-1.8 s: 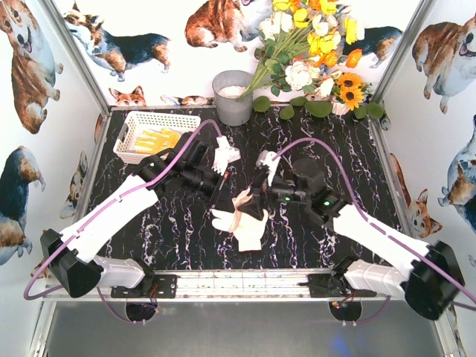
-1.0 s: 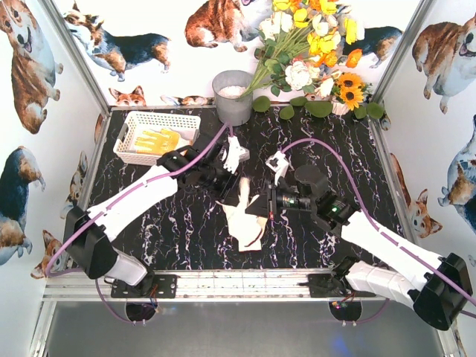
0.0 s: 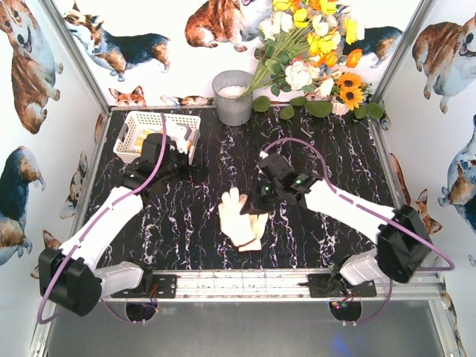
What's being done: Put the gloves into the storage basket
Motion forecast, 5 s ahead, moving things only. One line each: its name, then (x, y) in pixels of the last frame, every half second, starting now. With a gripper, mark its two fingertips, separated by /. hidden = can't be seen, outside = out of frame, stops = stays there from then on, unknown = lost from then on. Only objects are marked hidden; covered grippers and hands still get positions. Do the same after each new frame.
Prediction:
cream glove with dark cuff trim: (237, 218) (248, 227) (250, 227) (251, 227) (250, 224) (250, 218) (249, 209) (246, 195) (245, 191) (246, 201) (245, 209)
robot's left gripper: (188, 165)/(210, 170) (211, 199)/(228, 201) (234, 245)/(244, 243) (243, 246)/(248, 244) (246, 238)/(247, 237) (243, 223)/(243, 223) (241, 202)/(241, 202) (239, 170)/(239, 170) (235, 197)/(235, 197) (238, 211)/(238, 211) (236, 215)/(236, 215)
robot's right gripper: (242, 213)/(242, 213) (257, 222)/(262, 222) (262, 236)/(277, 239) (263, 249)/(271, 251) (268, 246)/(269, 246) (262, 232)/(262, 232) (257, 217)/(257, 217) (254, 184)/(254, 184) (255, 203)/(255, 203) (258, 216)/(258, 216) (258, 222)/(258, 222)

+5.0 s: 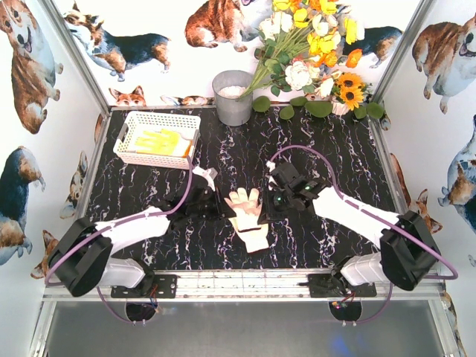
cream glove with dark cuff trim: (245, 210) (247, 217) (247, 220) (248, 222) (250, 224) (250, 225) (249, 224) (251, 224) (254, 224) (256, 219) (258, 218)
cream glove with dark cuff trim: (250, 225) (250, 226) (250, 226) (251, 228) (251, 228) (251, 227) (250, 226) (252, 226) (254, 225) (256, 220) (258, 219)
robot's left gripper: (236, 214)/(236, 214) (239, 229)/(239, 229) (239, 233)/(239, 233) (241, 235)/(241, 235) (242, 238)/(242, 238) (241, 241)/(241, 241) (240, 240)/(240, 240) (232, 230)/(240, 229) (248, 224)/(250, 224) (251, 224)/(253, 224) (248, 207)/(259, 207)
robot's right gripper: (259, 222)/(259, 222) (263, 230)/(263, 230) (263, 236)/(263, 236) (265, 239)/(265, 239) (268, 241)/(268, 241) (267, 245)/(267, 245) (265, 246)/(266, 246) (264, 239)/(274, 239) (259, 226)/(260, 226) (262, 229)/(264, 229) (263, 213)/(272, 216)

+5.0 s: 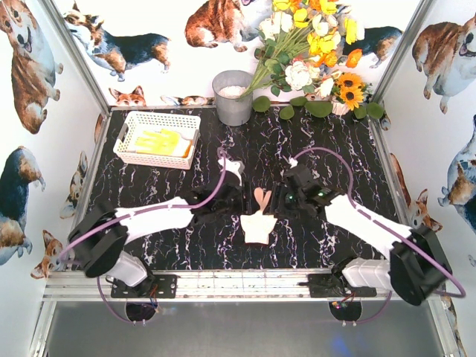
robot's left gripper: (247, 206)/(259, 207) (242, 230)/(248, 230) (248, 229)/(250, 229) (250, 229)/(251, 229) (250, 229)/(252, 228) (241, 231)/(251, 224) (245, 233)/(256, 224) (254, 231)/(263, 221) (258, 228)/(266, 217) (261, 221)/(263, 217) (262, 215)/(262, 215)
robot's right gripper: (263, 213)/(273, 215) (265, 229)/(275, 235) (262, 223)/(272, 228) (259, 226)/(268, 232) (263, 235)/(264, 235) (261, 232)/(261, 233) (259, 227)/(260, 228) (256, 229)/(256, 229) (255, 232)/(255, 233) (253, 232)/(253, 232) (256, 235)/(256, 235)

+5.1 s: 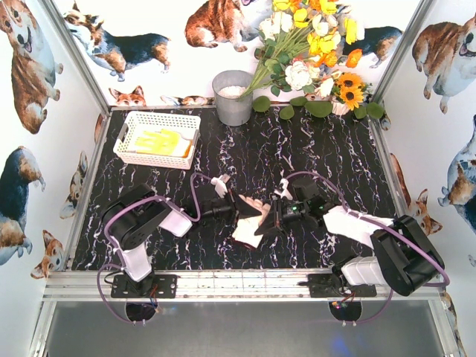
cream glove with dark cuff trim: (251, 222) (244, 201) (226, 175) (199, 149) (176, 128) (177, 131) (177, 137) (175, 139) (169, 140) (167, 140) (161, 137)
cream glove with dark cuff trim: (251, 222) (244, 202) (227, 177) (200, 150) (177, 129) (177, 132) (178, 138) (176, 141) (171, 142) (169, 142) (162, 139)
robot's left gripper: (262, 213)/(262, 213) (253, 193)/(253, 193) (228, 148)/(228, 148) (194, 116)/(194, 116) (172, 114)/(172, 114) (171, 116)/(171, 116) (167, 122)/(167, 122) (165, 126)/(165, 126) (160, 126)/(161, 125) (156, 132)/(165, 121) (150, 132)/(158, 121)
robot's right gripper: (255, 234)/(255, 234) (257, 216)/(267, 224) (265, 205)/(277, 212) (264, 205)/(276, 213) (263, 205)/(274, 214) stops

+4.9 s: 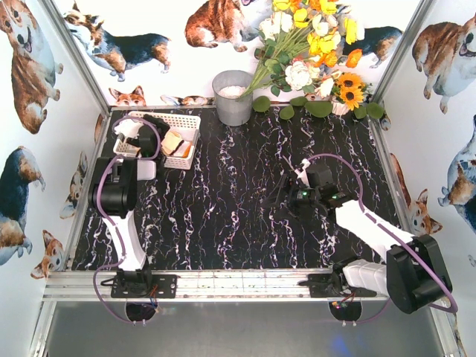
cream glove with dark cuff trim: (161, 138) (161, 137) (161, 127) (174, 139) (188, 150) (204, 164) (215, 175) (216, 158) (213, 152) (213, 155) (213, 169)
cream glove with dark cuff trim: (162, 139) (162, 138) (161, 130) (175, 141) (188, 152) (205, 165) (216, 176) (217, 160) (214, 153) (214, 156) (214, 171)
white perforated storage basket: (158, 139) (158, 139) (158, 139) (165, 144) (173, 150) (186, 161) (200, 175) stops
yellow and white gloves with orange cuffs: (163, 143) (163, 143) (163, 143) (169, 148) (176, 154) (187, 166) (199, 184) stops
robot's left gripper: (150, 132)/(160, 119) (158, 125)/(158, 125) (159, 114)/(159, 114) (172, 121)/(172, 121) (194, 140)/(194, 140) (220, 173)/(220, 173) (219, 163)/(219, 163) (217, 146)/(217, 146) (215, 141)/(215, 141) (214, 139)/(214, 139) (203, 155)/(204, 154)
robot's right gripper: (261, 205)/(272, 214) (258, 197)/(270, 205) (224, 164)/(235, 169) (217, 164)/(226, 168) (223, 168)/(232, 172) (232, 177)/(243, 180) (240, 174)/(252, 175) (225, 172)/(232, 169) (212, 174)/(215, 169) (211, 170)/(211, 170) (213, 185)/(213, 186)

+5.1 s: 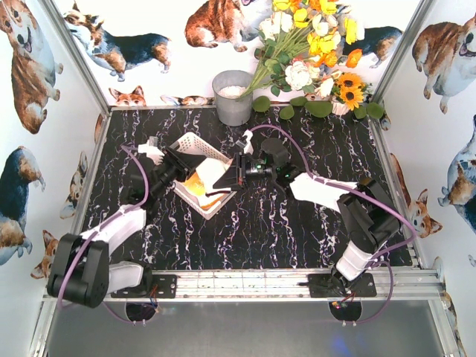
cream glove with dark cuff trim: (213, 174) (212, 177) (211, 178) (207, 174) (202, 166) (199, 166) (199, 173) (198, 179) (197, 184) stops
cream glove with dark cuff trim: (213, 176) (213, 178) (211, 179) (207, 175) (202, 167) (200, 167) (199, 175) (199, 180) (197, 185) stops
robot's left gripper: (205, 159)/(206, 157) (211, 175)/(212, 166) (214, 176)/(214, 165) (211, 168)/(211, 164) (202, 150)/(202, 150) (200, 153)/(200, 153) (198, 163)/(198, 163) (195, 170)/(195, 170) (185, 171)/(190, 169) (176, 166)/(182, 164) (180, 165)/(187, 163)
robot's right gripper: (213, 187)/(214, 188) (211, 185)/(212, 186) (209, 188)/(209, 188) (210, 194)/(211, 195) (206, 185)/(207, 185) (208, 185)/(208, 185) (207, 190)/(208, 190) (207, 196)/(208, 196) (210, 202)/(210, 202) (212, 205)/(213, 205) (212, 205)/(213, 205)

